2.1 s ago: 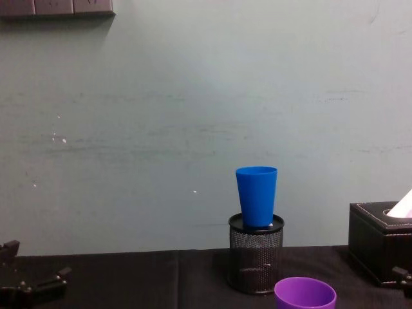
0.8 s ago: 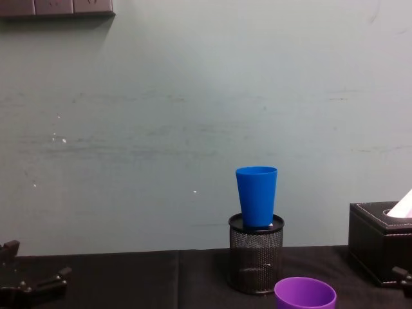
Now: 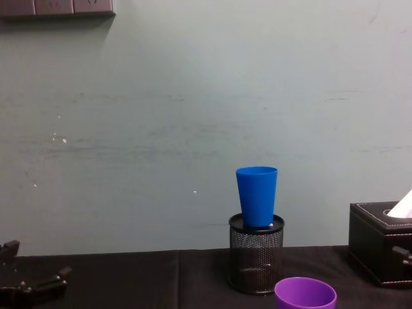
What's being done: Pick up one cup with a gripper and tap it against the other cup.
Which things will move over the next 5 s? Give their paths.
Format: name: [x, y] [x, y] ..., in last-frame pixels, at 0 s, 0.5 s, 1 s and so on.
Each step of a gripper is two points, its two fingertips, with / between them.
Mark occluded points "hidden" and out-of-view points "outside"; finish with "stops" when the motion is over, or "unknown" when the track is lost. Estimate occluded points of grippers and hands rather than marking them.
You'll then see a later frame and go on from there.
purple plastic cup: [304, 308] [304, 308] [304, 308] [304, 308] [304, 308] [304, 308] [304, 308] [302, 282] [300, 255] [299, 229] [299, 227]
robot's right gripper: [397, 255]/outside outside outside outside/[333, 293] outside/[321, 285] outside/[311, 287] outside/[309, 287] [275, 308]/[306, 288] [270, 255]/[300, 238] [268, 209]/[299, 196] [268, 208]/[299, 194]

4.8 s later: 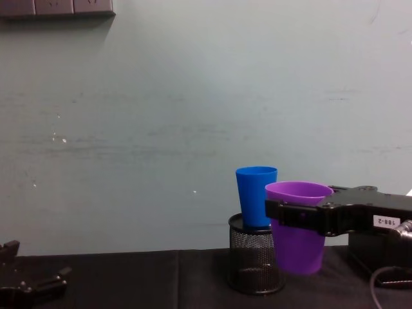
purple plastic cup: [299, 226] [299, 228] [299, 228] [299, 228] [299, 228] [299, 228] [299, 228] [299, 228] [293, 230] [276, 224] [271, 216]
robot's right gripper: [268, 207]/[299, 194] [268, 209]/[299, 195] [268, 209]/[299, 196] [268, 209]/[299, 196] [268, 209]/[299, 196] [268, 209]/[299, 196] [268, 209]/[299, 196] [268, 209]/[299, 196] [266, 209]/[297, 196] [247, 208]/[276, 197] [244, 201]/[273, 191]

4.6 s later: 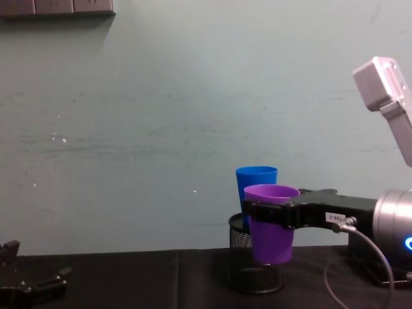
purple plastic cup: [272, 223] [271, 214] [270, 205] [269, 197] stops
robot's right gripper: [245, 205]/[275, 195] [244, 199]/[272, 190] [241, 189]/[269, 181] [246, 181]/[273, 174] stops

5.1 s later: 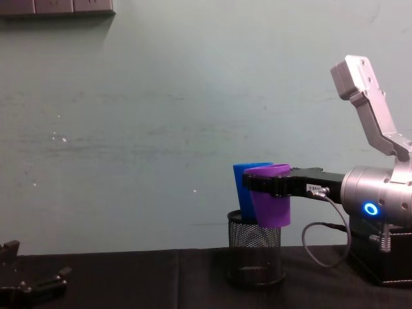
purple plastic cup: [269, 194] [269, 194] [269, 205] [270, 230] [271, 256] [276, 282] [282, 308] [284, 308] [286, 308] stops
robot's right gripper: [245, 179]/[273, 173] [245, 179]/[273, 173] [245, 179]/[273, 173] [244, 193]/[271, 183] [240, 234]/[269, 218] [251, 290]/[281, 269] [253, 306]/[283, 286] outside/[287, 284] [255, 287]/[298, 260] [296, 234]/[345, 218] [341, 276]/[395, 260]

